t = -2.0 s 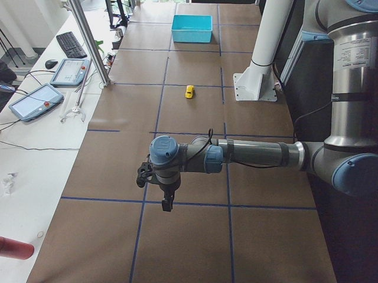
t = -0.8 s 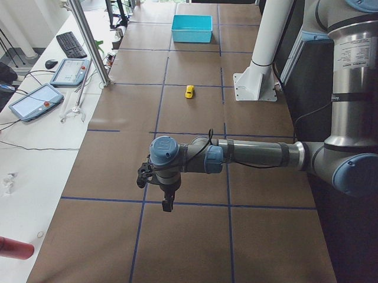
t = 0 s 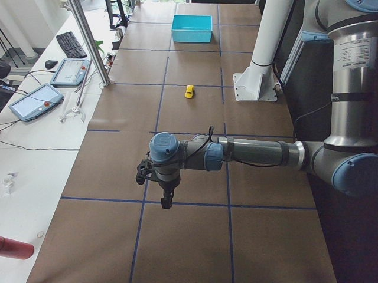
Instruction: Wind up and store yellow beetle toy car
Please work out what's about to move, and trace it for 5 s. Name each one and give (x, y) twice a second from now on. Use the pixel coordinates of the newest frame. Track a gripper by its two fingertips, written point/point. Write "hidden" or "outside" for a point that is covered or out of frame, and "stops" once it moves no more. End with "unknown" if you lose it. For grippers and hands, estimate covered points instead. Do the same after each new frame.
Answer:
robot's left gripper: (169, 205)/(174, 184) (170, 171)/(176, 153) (167, 130)/(179, 118) (172, 105)/(187, 98) (184, 96)/(199, 92) (190, 91)/(205, 90) (188, 88)/(202, 88) (184, 85)/(198, 86) (182, 85)/(195, 85) (181, 86)/(194, 87) (183, 87)/(196, 88)

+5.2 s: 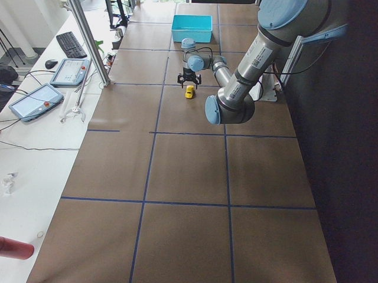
robot's left gripper: (183, 88)/(196, 88) (183, 88)/(196, 89) (184, 89)/(196, 89) (186, 89)/(193, 90) (185, 86)/(192, 87) (183, 84)/(190, 85) (184, 86)/(191, 86) (184, 87)/(191, 88) (184, 91)/(191, 92) (182, 100)/(189, 101) (179, 111)/(189, 111)

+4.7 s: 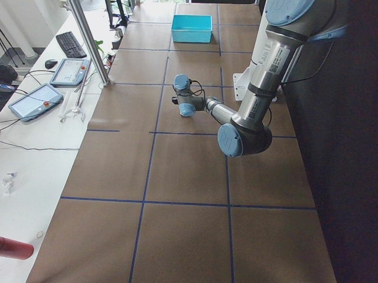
robot's left gripper: (181, 106)/(189, 106) (176, 113)/(190, 113) (173, 114)/(187, 114) (166, 114)/(181, 111) (164, 113)/(179, 106) (163, 126)/(177, 115) (154, 151)/(167, 138) (154, 177)/(166, 162) (164, 199)/(171, 179) (170, 206)/(175, 185) (169, 209)/(174, 187)
robot's right gripper: outside outside outside outside outside outside (188, 2)/outside (186, 20)/(178, 17) (191, 32)/(181, 30) (192, 40)/(181, 39) (192, 44)/(181, 45)

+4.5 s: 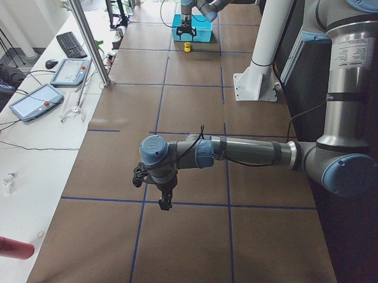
yellow beetle toy car: (187, 47) (187, 47) (186, 47) (185, 46) (184, 38) (188, 29) (192, 20) (193, 24) (193, 27) stops
robot's right gripper: (192, 40)/(181, 40) (192, 45)/(181, 45) (192, 46)/(182, 47) (188, 47)/(183, 47) (186, 38)/(180, 38) (191, 22)/(185, 22) (194, 20)/(189, 20) (194, 26)/(189, 26) (195, 28)/(191, 29) stops

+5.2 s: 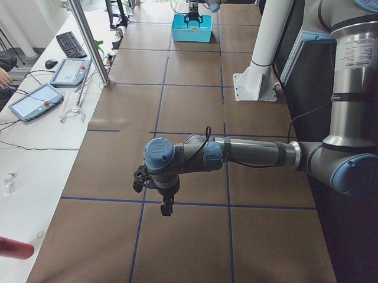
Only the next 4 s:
robot's right gripper: (198, 27)/(188, 27) (197, 18)/(187, 17) (194, 4)/(187, 2) outside outside outside (194, 1)/outside stops

